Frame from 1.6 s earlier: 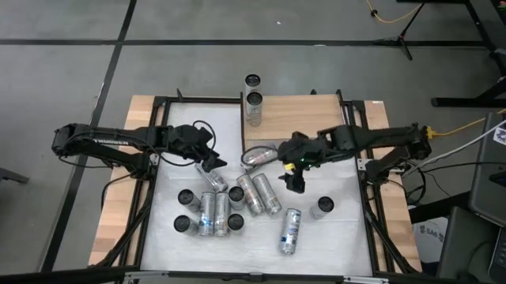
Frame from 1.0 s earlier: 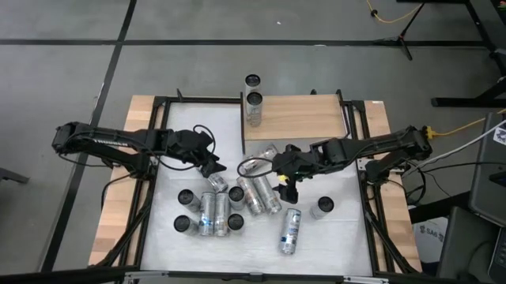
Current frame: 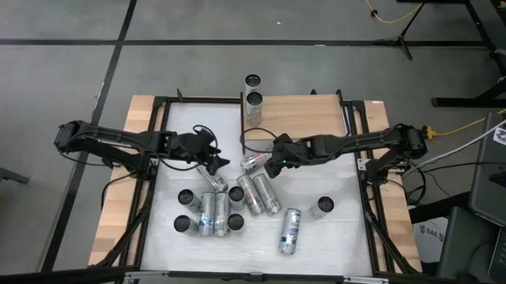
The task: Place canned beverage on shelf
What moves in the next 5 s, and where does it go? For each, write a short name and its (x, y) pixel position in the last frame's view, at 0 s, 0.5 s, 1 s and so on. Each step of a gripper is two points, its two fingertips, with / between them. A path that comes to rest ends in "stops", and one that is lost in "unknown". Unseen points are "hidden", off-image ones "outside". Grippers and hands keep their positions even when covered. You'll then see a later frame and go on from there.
robot's left gripper: (222, 152)/(230, 162) (233, 155)/(242, 164) (238, 157)/(247, 166) (240, 157)/(250, 166) (241, 159)/(251, 168) (244, 158)/(253, 168) (244, 160)/(253, 170) (245, 161)/(252, 170) (246, 164)/(252, 171) (247, 168)/(252, 176) (249, 169)/(254, 177)
robot's right gripper: (267, 164)/(280, 155) (260, 163)/(273, 154) (254, 158)/(266, 148) (254, 158)/(266, 147) (254, 158)/(265, 147) (255, 159)/(266, 146) (256, 159)/(267, 147) (262, 161)/(273, 148) (266, 164)/(277, 151) (272, 169)/(280, 154) (277, 170)/(284, 154)

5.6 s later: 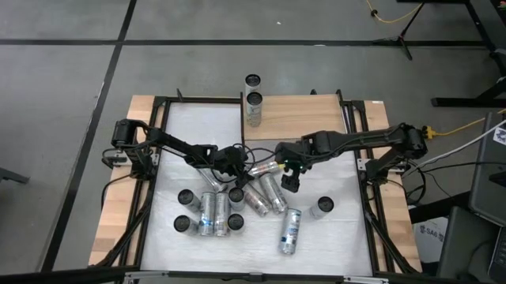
robot's right gripper: (283, 181)/(289, 166) (283, 185)/(290, 172) (282, 188)/(287, 175) (279, 183)/(285, 170) (279, 173)/(285, 162) (276, 174)/(281, 163) (274, 174)/(280, 164) (274, 177)/(278, 168) (269, 175)/(273, 166) (260, 169)/(262, 160) (260, 181)/(261, 171)

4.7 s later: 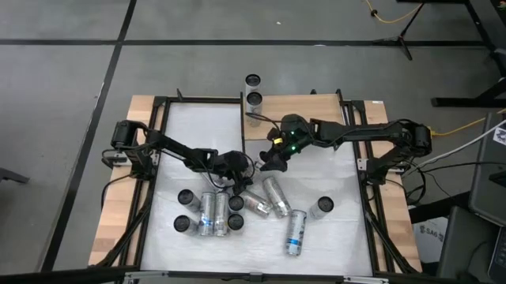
silver beverage can: (258, 168) (259, 170) (259, 171) (259, 169) (259, 166) (261, 159) (262, 149) (262, 145) stops
robot's left gripper: (250, 170)/(253, 180) (254, 171)/(254, 182) (256, 171)/(256, 182) (261, 169)/(261, 181) (266, 164)/(267, 177) (267, 159)/(269, 172) (267, 148)/(272, 159) (267, 143)/(273, 154) stops
robot's right gripper: (260, 173)/(262, 164) (260, 182)/(260, 172) (260, 180)/(259, 170) (257, 177)/(255, 167) (255, 173)/(250, 161) (258, 159)/(256, 144) (270, 133)/(277, 117) (280, 147)/(286, 131) (267, 150)/(272, 133) (259, 148)/(264, 132) (251, 149)/(258, 131)

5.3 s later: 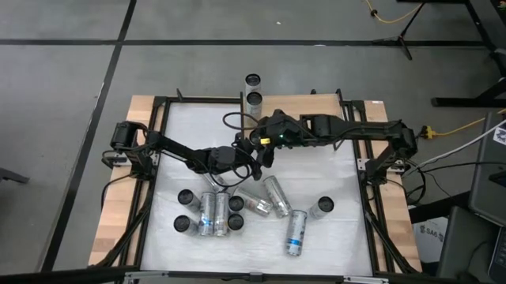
silver beverage can: (259, 144) (259, 144) (265, 139) (268, 132) (266, 128) (263, 130) (259, 126) stops
robot's left gripper: (266, 143)/(272, 154) (268, 146)/(274, 159) (271, 151)/(275, 165) (260, 151)/(264, 165) (239, 138)/(242, 154) (231, 135)/(234, 151) stops
robot's right gripper: (251, 147)/(257, 133) (253, 148)/(258, 135) (259, 145)/(263, 132) (260, 131)/(263, 118) (259, 129)/(260, 115) (255, 132)/(255, 119) (253, 129)/(254, 117) (252, 125)/(254, 112) stops

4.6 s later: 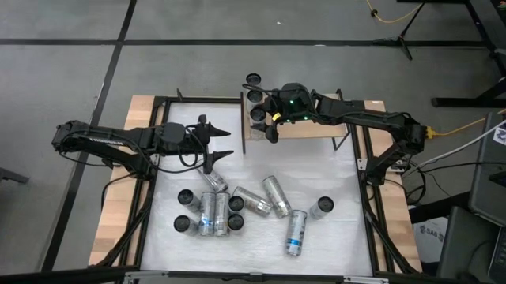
robot's right gripper: (252, 125)/(255, 109) (252, 125)/(255, 109) (252, 124)/(255, 108) (251, 118)/(254, 101) (252, 139)/(249, 121) (258, 163)/(257, 144) (258, 156)/(259, 139) (256, 151)/(258, 133) (256, 151)/(258, 134) (260, 173)/(258, 155) (271, 193)/(268, 174)

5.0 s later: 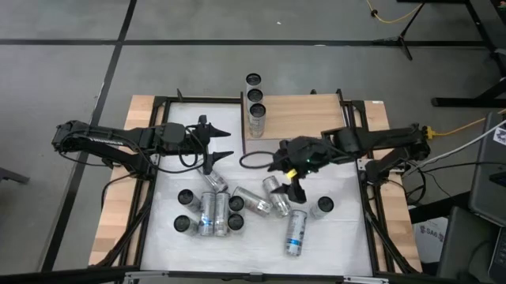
silver beverage can: (322, 207) (322, 207) hidden hidden hidden hidden hidden (315, 196) (299, 171) (295, 135) (295, 121)
robot's right gripper: (271, 193)/(268, 174) (285, 208)/(284, 190) (317, 208)/(320, 189) (325, 212)/(327, 193) (327, 215)/(328, 196) (324, 215)/(326, 197) (325, 213)/(327, 200) (324, 207)/(326, 194) (304, 172)/(308, 160) (303, 132)/(307, 120) (305, 118)/(307, 106)

